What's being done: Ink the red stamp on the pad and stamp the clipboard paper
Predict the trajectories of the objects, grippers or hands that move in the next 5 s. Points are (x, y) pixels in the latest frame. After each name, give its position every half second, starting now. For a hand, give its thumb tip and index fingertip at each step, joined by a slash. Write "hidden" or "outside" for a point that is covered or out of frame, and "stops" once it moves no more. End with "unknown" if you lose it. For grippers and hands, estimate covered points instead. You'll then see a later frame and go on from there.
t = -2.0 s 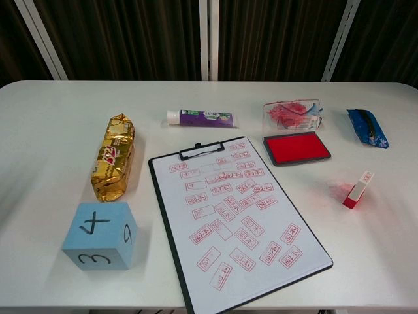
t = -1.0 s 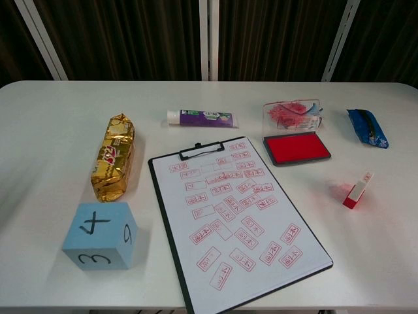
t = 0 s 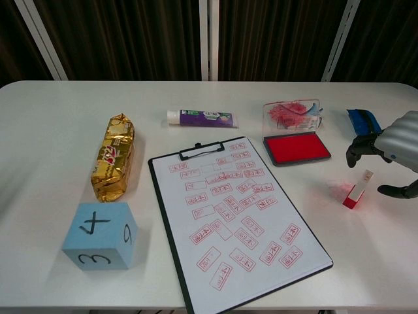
red and white stamp: (358, 190) (358, 190) (356, 189) (355, 189) (347, 176) (329, 148) (311, 138) (303, 138) (303, 138) (302, 138) (298, 135)
right robot hand: (378, 189)/(351, 166) (365, 190)/(347, 173) (360, 191)/(346, 177) (357, 192)/(347, 180) (348, 180)/(340, 169) (329, 151)/(322, 139) (311, 140)/(304, 130) (303, 140)/(296, 130) (302, 141)/(295, 130) (300, 141)/(294, 131) (296, 140)/(289, 129)

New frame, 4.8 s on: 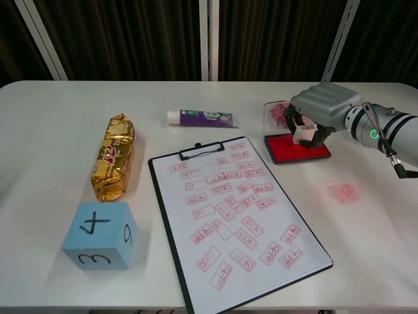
red and white stamp: (302, 138) (290, 131) (278, 135) (271, 181) (278, 198) (276, 204) (275, 206) (275, 205) (276, 191) (298, 169) (335, 171)
right robot hand: (300, 143)/(294, 132) (289, 136)/(282, 124) (277, 140)/(269, 128) (271, 186)/(262, 176) (279, 204)/(270, 195) (276, 211)/(268, 201) (275, 213)/(267, 204) (275, 213)/(268, 203) (275, 199)/(268, 189) (297, 176)/(289, 165) (334, 177)/(327, 166)

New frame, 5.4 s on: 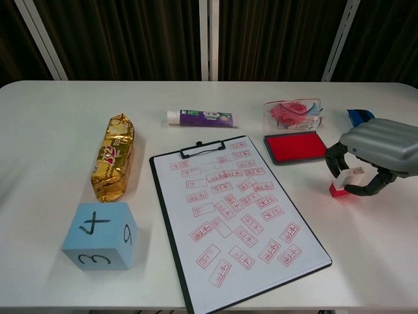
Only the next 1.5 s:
right robot hand: (345, 188)/(338, 177) (343, 190)/(332, 178) (354, 189)/(324, 161) (368, 184)/(321, 135)

